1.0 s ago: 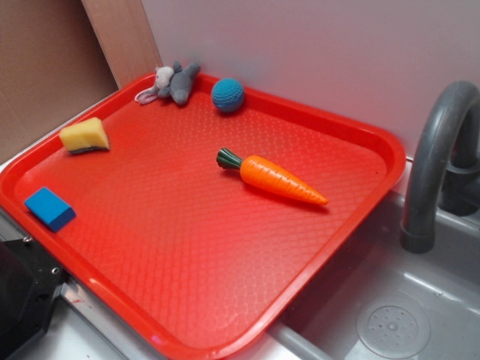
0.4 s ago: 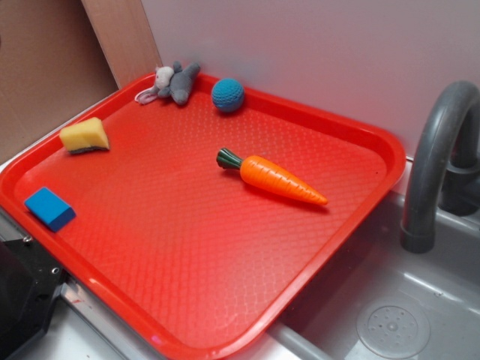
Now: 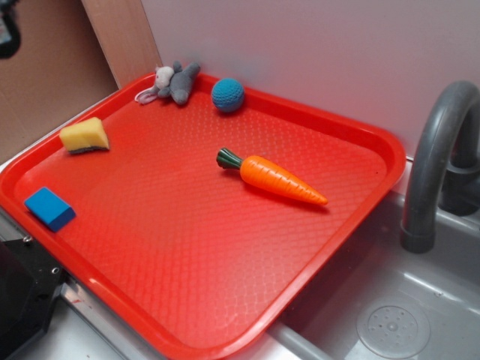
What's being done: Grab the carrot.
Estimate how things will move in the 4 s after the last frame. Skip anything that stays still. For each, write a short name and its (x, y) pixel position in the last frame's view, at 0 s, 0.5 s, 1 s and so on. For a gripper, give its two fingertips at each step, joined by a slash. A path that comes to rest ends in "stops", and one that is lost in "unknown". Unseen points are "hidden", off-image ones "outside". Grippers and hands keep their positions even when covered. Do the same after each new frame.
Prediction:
orange toy carrot: (271, 178) (271, 178) (271, 178) (271, 178) (269, 180) (253, 183) (208, 141) (163, 98) (83, 39)
robot's right gripper: (33, 26)/(43, 40) (136, 23)/(119, 53) (239, 87)/(194, 118) (275, 148)/(227, 168) (285, 156)/(245, 182) (290, 192)/(260, 217) (284, 194)/(260, 217) (221, 109)/(208, 132) (123, 35)/(125, 52)

